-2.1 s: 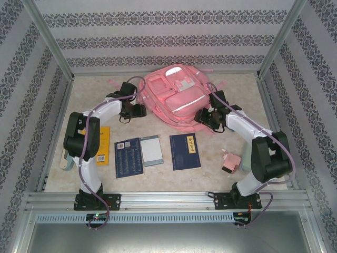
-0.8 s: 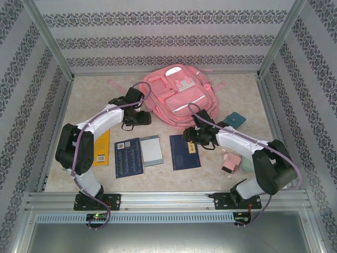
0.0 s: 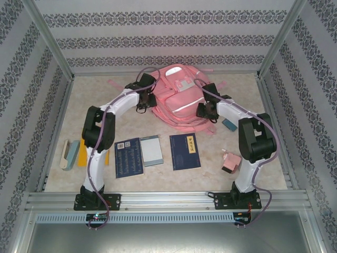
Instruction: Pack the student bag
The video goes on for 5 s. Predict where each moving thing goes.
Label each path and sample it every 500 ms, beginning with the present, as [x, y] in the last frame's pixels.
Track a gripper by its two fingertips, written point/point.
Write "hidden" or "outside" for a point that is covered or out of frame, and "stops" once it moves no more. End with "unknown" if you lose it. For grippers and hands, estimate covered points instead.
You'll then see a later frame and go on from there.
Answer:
pink backpack: [178, 98] [182, 101] [184, 104] [185, 99] [187, 97] stops
navy book with white barcodes: [128, 158] [121, 160] [117, 163] [116, 163] [116, 163] [116, 163] [121, 153] [127, 141] [134, 129] stops
navy book with yellow label: [185, 152] [176, 160] [173, 163] [173, 163] [173, 163] [173, 163] [174, 164] [176, 164] [178, 164] [181, 166] [181, 166]
gray-edged white notepad: [152, 151] [145, 155] [140, 160] [140, 161] [140, 161] [140, 161] [141, 160] [143, 158] [145, 157] stops
robot's left gripper: [145, 106]/[152, 104] [144, 97]/[151, 95] [144, 94]/[153, 92] [127, 112]/[138, 110] [119, 132]/[132, 127] [115, 146]/[123, 143] [118, 157]/[122, 154] [132, 126]/[135, 124] [115, 131]/[121, 128] [118, 142]/[124, 137] [119, 140]/[127, 135]
robot's right gripper: [200, 114]/[207, 115] [177, 127]/[182, 127] [164, 121]/[173, 120] [164, 108]/[172, 108] [171, 97]/[182, 99] [164, 123]/[174, 122] [155, 127]/[165, 125] [151, 127]/[162, 126] [147, 133]/[157, 134] [141, 129]/[147, 130] [142, 130]/[149, 131]

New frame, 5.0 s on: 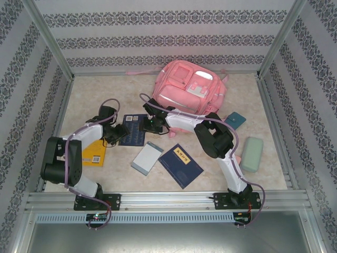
navy book with white barcodes: [133, 130] [132, 129] [133, 128] [134, 128] [132, 129] [130, 128] [129, 127] [129, 127] [127, 125] [126, 125] [127, 122]
robot's left gripper: [119, 139]/[127, 134] [117, 135]/[125, 131] [126, 142]/[132, 137] [120, 142]/[127, 137] [120, 143]/[127, 138] [126, 139]/[131, 135] [126, 135]/[129, 132] [124, 134]/[126, 133] [124, 131]/[125, 130] [124, 132]/[125, 131] [124, 129]/[125, 128]
robot's right gripper: [142, 130]/[149, 131] [144, 130]/[148, 131] [144, 122]/[149, 123] [145, 126]/[151, 127] [142, 130]/[148, 130] [139, 131]/[145, 131] [138, 132]/[143, 133] [147, 120]/[155, 119] [169, 113]/[177, 108] [176, 112]/[182, 107] [169, 110]/[169, 110]

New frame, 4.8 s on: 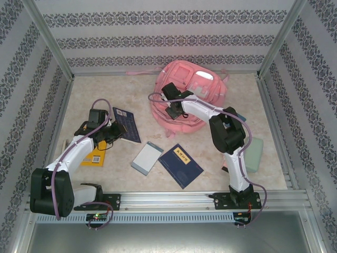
pink backpack: [189, 96] [179, 101] [177, 101] [174, 100] [178, 99] [173, 99] [176, 99] [184, 100] [192, 102] [195, 104] [196, 104]
yellow book: [92, 147] [92, 147] [92, 147] [92, 147] [92, 147] [92, 147] [92, 147] [92, 147] [92, 147] [92, 147] [98, 142]
teal wallet: [234, 121] [234, 121] [234, 121] [234, 121] [234, 121] [234, 121] [234, 121] [234, 121] hidden hidden [249, 120]
robot's left gripper: [124, 132]/[125, 131] [124, 122]/[126, 121] [133, 103]/[133, 101] [161, 104]/[162, 103] [179, 103]/[180, 102] [173, 96]/[174, 95] [183, 107]/[184, 107] [176, 112]/[186, 105] [148, 111]/[160, 105] [102, 130]/[115, 120] [98, 145]/[108, 134]
robot's right gripper: [176, 111]/[177, 111] [162, 96]/[163, 96] [166, 87]/[166, 87] [165, 82]/[165, 82] [171, 80]/[172, 80] [172, 78]/[173, 78] [175, 78]/[176, 78] [179, 81]/[180, 81] [181, 88]/[183, 89] [172, 96]/[183, 98] [165, 96]/[182, 98]

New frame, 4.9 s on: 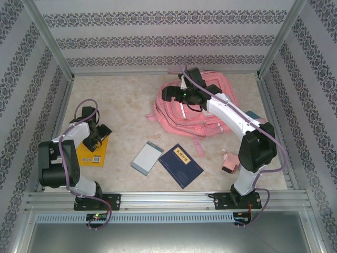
yellow book: [92, 147] [121, 125] [124, 125] [127, 124] [129, 124] [129, 123] [128, 122] [127, 120] [128, 119] [135, 109] [139, 93]
robot's left gripper: [97, 147]/[108, 135] [125, 124]/[133, 112] [119, 119]/[128, 109] [115, 129]/[120, 125] [115, 132]/[121, 127] [118, 134]/[121, 132] [116, 134]/[119, 132] [115, 134]/[118, 131] [117, 133]/[120, 130] [120, 128]/[128, 117] [129, 110]/[130, 98]
robot's right gripper: [165, 95]/[182, 98] [162, 99]/[179, 101] [145, 108]/[162, 107] [138, 120]/[148, 120] [140, 124]/[148, 124] [138, 125]/[145, 125] [135, 123]/[140, 124] [134, 123]/[139, 125] [127, 129]/[129, 130] [136, 117]/[138, 118] [138, 101]/[139, 103]

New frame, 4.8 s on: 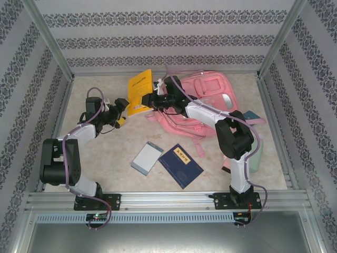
pink backpack: [196, 104] [196, 104] [196, 104] [196, 104] [196, 104] [194, 104] [189, 102] [184, 100] [181, 98] [183, 98] [188, 100]
yellow book: [140, 93] [137, 92] [134, 94] [133, 98] [132, 103] [137, 105] [152, 104] [166, 103] hidden hidden hidden
robot's left gripper: [125, 117]/[130, 104] [130, 103]/[130, 94] [127, 99]/[127, 97] [124, 103]/[125, 101] [124, 105]/[125, 103] [124, 106]/[124, 104] [131, 106]/[132, 104] [159, 99]/[160, 97] [184, 95]/[185, 94] [181, 104]/[191, 97] [148, 105]/[161, 99]
robot's right gripper: [139, 104]/[141, 105] [135, 102]/[136, 103] [139, 105]/[144, 108] [169, 99]/[178, 100] [166, 106]/[175, 103] [173, 103]/[173, 103] [175, 82]/[175, 82] [179, 77]/[179, 77] [178, 74]/[179, 74] [182, 72]/[182, 72] [180, 80]/[181, 80]

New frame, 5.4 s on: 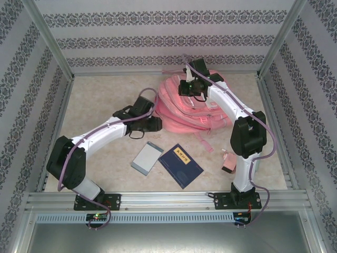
navy book with yellow label: [181, 166] [181, 166] [167, 149] [157, 141] [149, 138] [141, 135] [141, 131] [139, 130] [140, 129] [142, 126] [141, 125]
gray-edged white notepad: [147, 158] [147, 158] [139, 158] [133, 158] [129, 158] [125, 158] [124, 148] [113, 144] stops
robot's left gripper: [152, 126]/[160, 126] [176, 152]/[177, 153] [160, 145]/[161, 145] [131, 133]/[131, 133] [125, 131]/[128, 131] [124, 150]/[126, 149] [125, 138]/[125, 138] [113, 137]/[114, 136] [122, 136]/[124, 134] [127, 123]/[128, 122] [126, 123]/[129, 121]
robot's right gripper: [181, 91]/[182, 91] [181, 91]/[182, 91] [181, 90]/[182, 90] [182, 91]/[182, 91] [177, 90]/[182, 90] [154, 113]/[157, 113] [152, 130]/[154, 129] [142, 142]/[144, 141] [152, 123]/[155, 122] [150, 132]/[152, 132] [148, 133]/[151, 132]

